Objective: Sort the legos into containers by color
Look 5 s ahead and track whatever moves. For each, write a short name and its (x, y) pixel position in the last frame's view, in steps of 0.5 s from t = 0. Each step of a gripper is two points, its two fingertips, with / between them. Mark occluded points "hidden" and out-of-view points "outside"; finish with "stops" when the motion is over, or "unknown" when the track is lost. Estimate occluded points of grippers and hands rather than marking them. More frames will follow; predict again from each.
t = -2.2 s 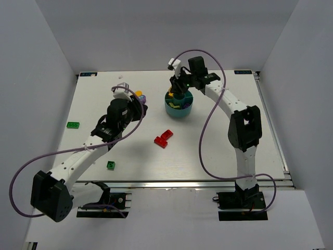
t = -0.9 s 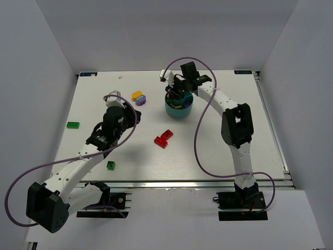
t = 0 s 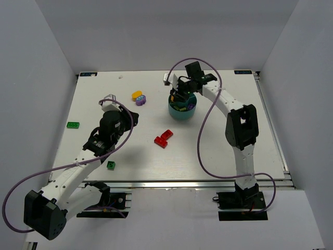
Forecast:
robot's right gripper: (174, 100)/(175, 95) (174, 101)/(175, 95) (173, 99)/(174, 94) (173, 99)/(173, 94) (171, 100)/(173, 88) (174, 90)/(178, 80) (175, 95)/(177, 91) (178, 107)/(178, 102) (176, 110)/(176, 105) (175, 113)/(175, 108) (174, 113)/(175, 109)

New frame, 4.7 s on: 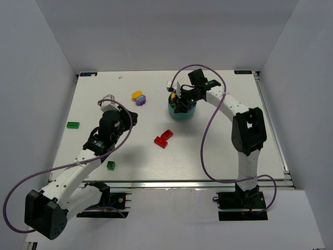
small yellow brick: (174, 96) (174, 96) (173, 96) (173, 100) (173, 104) (174, 105) stops
robot's left gripper: (132, 116)/(136, 114) (131, 116)/(136, 114) (131, 116)/(136, 114) (131, 116)/(136, 114) (131, 115)/(136, 113) (132, 114)/(141, 110) (126, 93)/(135, 87) (130, 89)/(143, 86) (130, 97)/(143, 93) (131, 100)/(143, 94) (132, 101)/(142, 96)
robot's right gripper: (174, 112)/(175, 108) (174, 112)/(175, 109) (175, 111)/(175, 111) (179, 115)/(179, 115) (183, 116)/(183, 115) (186, 116)/(187, 108) (187, 108)/(190, 96) (185, 110)/(190, 97) stops

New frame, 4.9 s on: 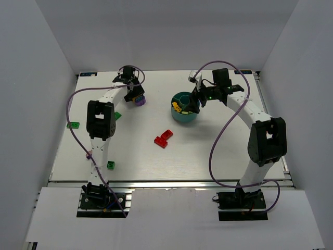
yellow oval brick: (137, 96) (139, 95) (147, 94) (148, 95) (150, 97) (146, 94) (146, 94) (147, 94) (149, 94) stops
purple rounded brick: (140, 101) (144, 97) (152, 96) (154, 98) (157, 101) (167, 106) (199, 98) (208, 103) stops
robot's left gripper: (132, 100)/(142, 95) (135, 95)/(142, 86) (145, 97)/(150, 87) (146, 97)/(151, 87) (147, 99)/(152, 90) (142, 97)/(147, 88) (143, 97)/(149, 89) (144, 97)/(151, 90) (147, 98)/(154, 92) stops
robot's right gripper: (184, 109)/(189, 97) (164, 104)/(166, 102) (152, 99)/(159, 100) (150, 95)/(157, 95) (151, 96)/(155, 96) (164, 103)/(167, 102) (197, 95)/(202, 93) (204, 103)/(209, 100) stops

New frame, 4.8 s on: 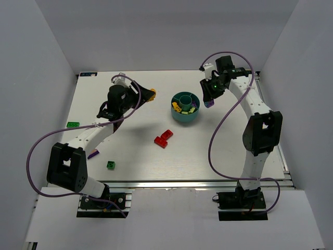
yellow oval brick: (151, 95) (152, 95) (153, 96) (154, 96) (155, 96) (156, 96) (161, 96) (171, 97) (174, 97) (174, 97) (177, 98)
purple rounded brick: (209, 103) (208, 102) (208, 102) (206, 98) (201, 94) (197, 95) (195, 99) stops
robot's left gripper: (147, 98)/(154, 93) (148, 99)/(155, 93) (149, 99)/(156, 94) (149, 99)/(157, 94) (150, 99)/(157, 94) (151, 100)/(159, 94) (157, 97)/(164, 92) (167, 99)/(175, 95) (170, 99)/(178, 96) (167, 97)/(176, 98) (172, 97)/(180, 101)
robot's right gripper: (205, 101)/(209, 98) (204, 101)/(209, 99) (204, 101)/(209, 98) (203, 99)/(207, 96) (197, 87)/(201, 84) (193, 93)/(197, 92) (191, 96)/(199, 94) (197, 93)/(207, 89) (200, 93)/(209, 89) stops

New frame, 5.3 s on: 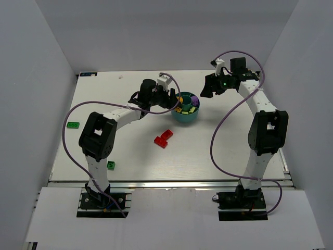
robot's left gripper: (172, 99)/(180, 103) (172, 97)/(180, 102) (173, 99)/(181, 104) (173, 98)/(182, 103) (172, 97)/(182, 103) (171, 84)/(183, 91) (133, 95)/(145, 90) (115, 117)/(119, 113) (108, 134)/(115, 125) (107, 140)/(114, 130) (107, 140)/(115, 130)
robot's right gripper: (201, 95)/(210, 91) (201, 95)/(210, 91) (201, 96)/(210, 92) (201, 96)/(210, 92) (201, 96)/(210, 92) (200, 97)/(210, 92) (196, 106)/(197, 91) (177, 132)/(170, 122) (171, 138)/(164, 130) (170, 138)/(163, 132) (168, 137)/(164, 133)

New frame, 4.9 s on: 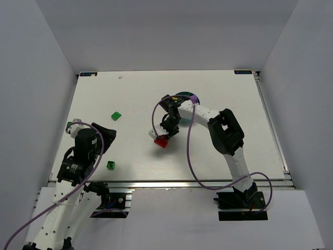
red brick: (166, 135) (162, 133) (163, 87) (177, 82) (185, 82) (186, 83) (187, 84) (189, 87) (189, 87) (188, 84) (185, 84)
robot's left gripper: (107, 140)/(114, 131) (106, 142)/(114, 131) (109, 137)/(118, 126) (108, 134)/(117, 124) (110, 136)/(117, 124) (111, 135)/(118, 124) (111, 134)/(119, 123) (112, 135)/(119, 124) stops
robot's right gripper: (168, 138)/(164, 134) (164, 135)/(162, 130) (161, 88)/(163, 83) (183, 81)/(185, 78) (183, 84)/(186, 80) (185, 85)/(187, 81) (185, 86)/(188, 82) (188, 89)/(190, 85) (189, 90)/(191, 85) (186, 86)/(189, 81) (184, 85)/(186, 82)

